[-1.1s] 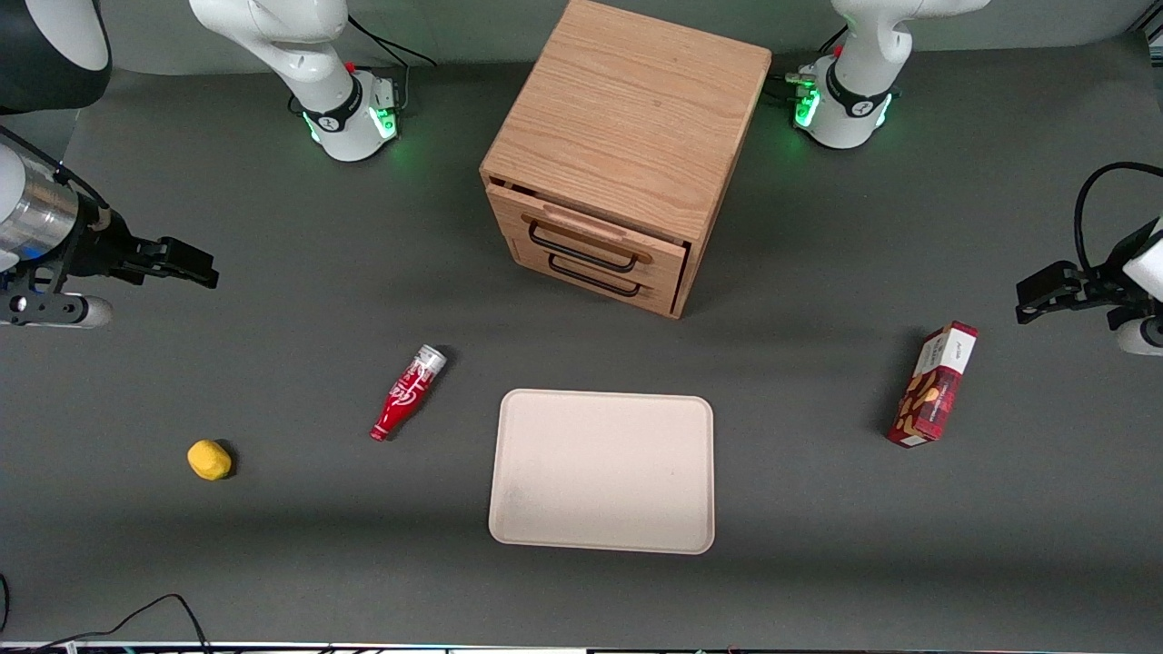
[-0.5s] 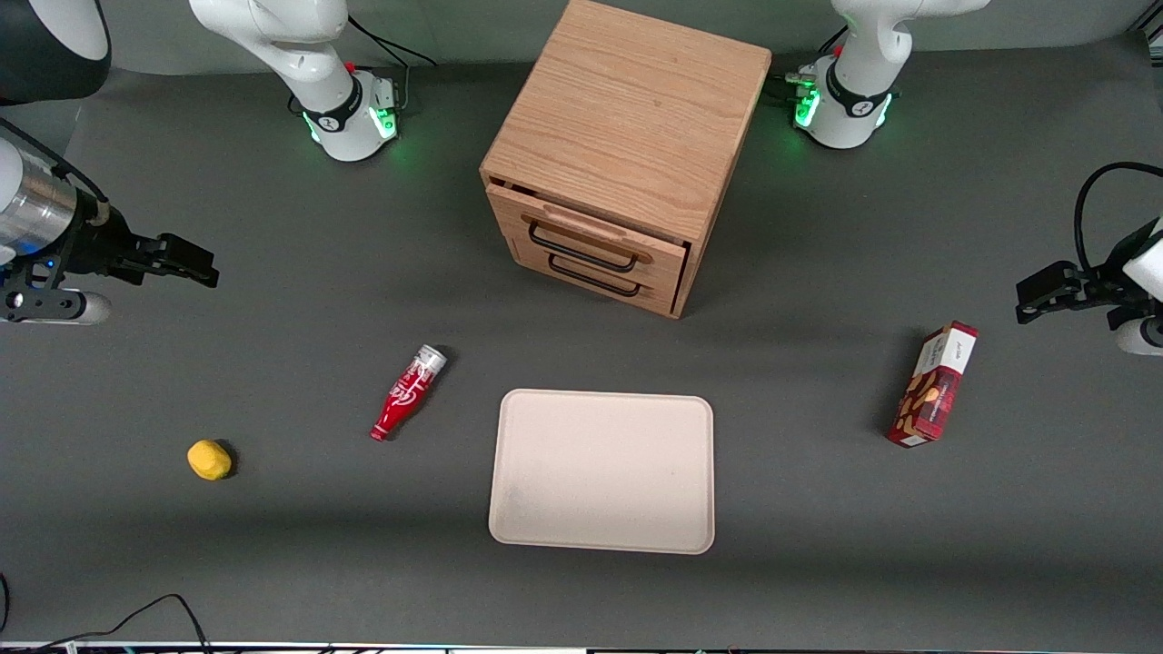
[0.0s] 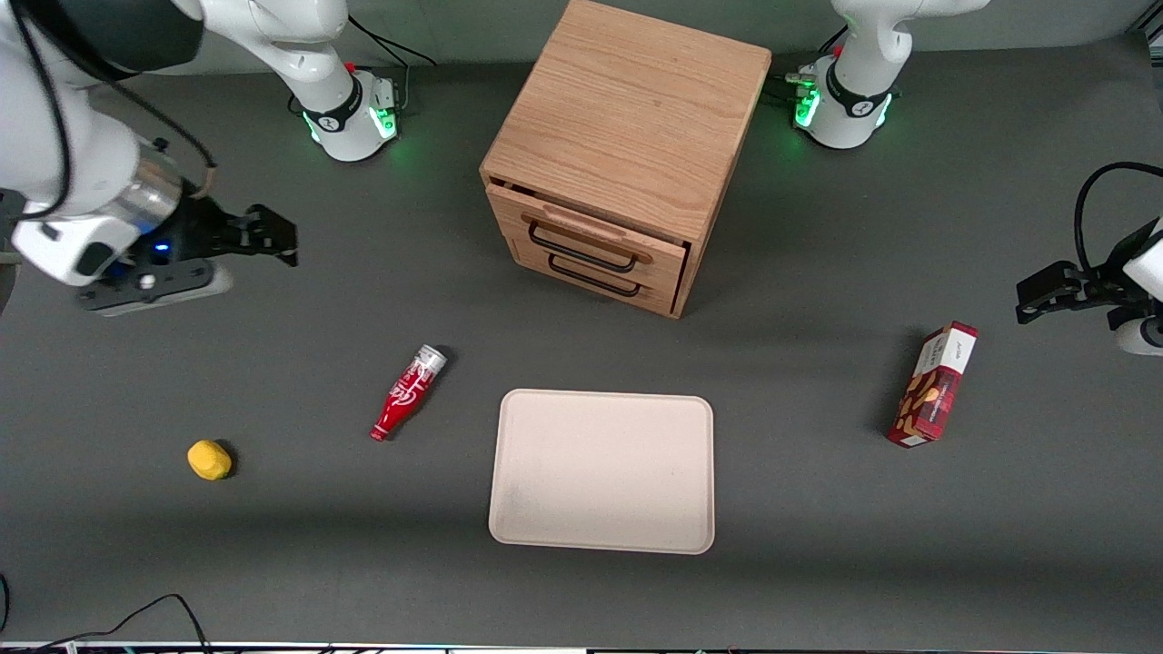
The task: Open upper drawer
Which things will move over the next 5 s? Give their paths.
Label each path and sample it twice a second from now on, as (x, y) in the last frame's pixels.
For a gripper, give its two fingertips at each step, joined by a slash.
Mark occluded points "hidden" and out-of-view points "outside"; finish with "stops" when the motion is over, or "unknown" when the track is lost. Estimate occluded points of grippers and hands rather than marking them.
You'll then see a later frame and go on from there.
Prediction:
upper wooden drawer with black handle: (612, 171) (612, 171) (612, 171) (612, 171) (612, 171) (606, 186) (598, 206) (582, 242) (569, 274) (561, 292) (558, 298)
gripper: (224, 277)/(294, 260) (399, 300)/(447, 249) (524, 288)/(556, 232) (553, 314)/(583, 261) (570, 301)/(596, 249) (561, 307)/(586, 255) (534, 341)/(562, 289) (508, 382)/(540, 331) (493, 413)/(528, 363) (476, 434)/(513, 384) (473, 439)/(511, 390)

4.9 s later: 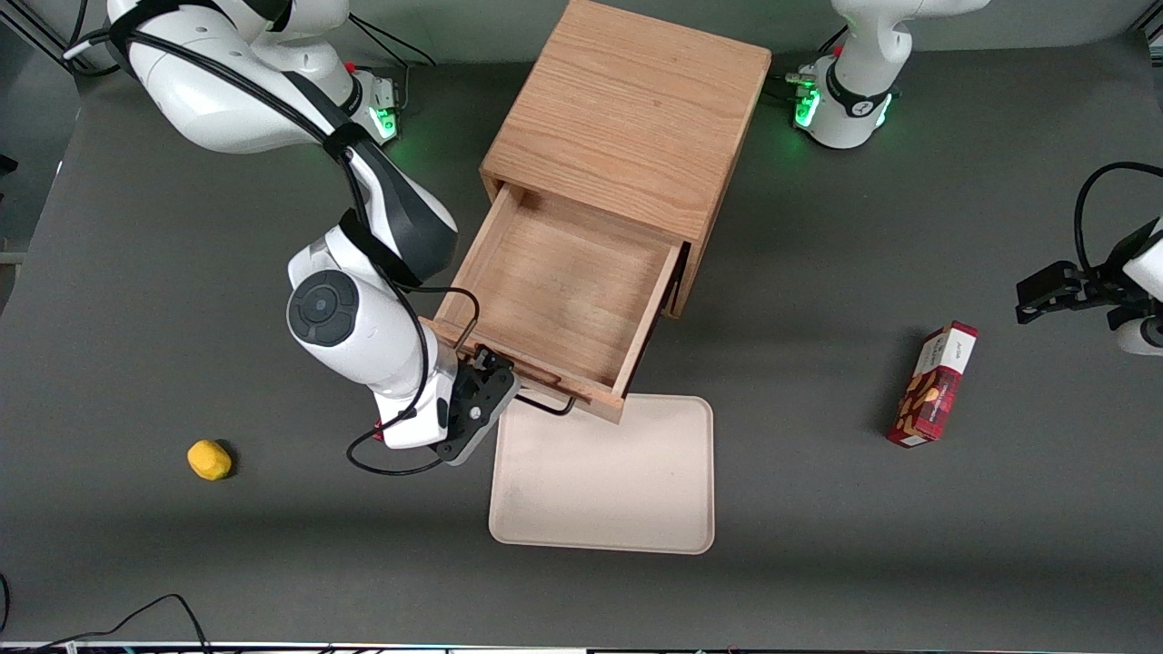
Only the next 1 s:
gripper: (470, 440)/(508, 391) (476, 418)/(515, 368) (288, 365)/(345, 318)

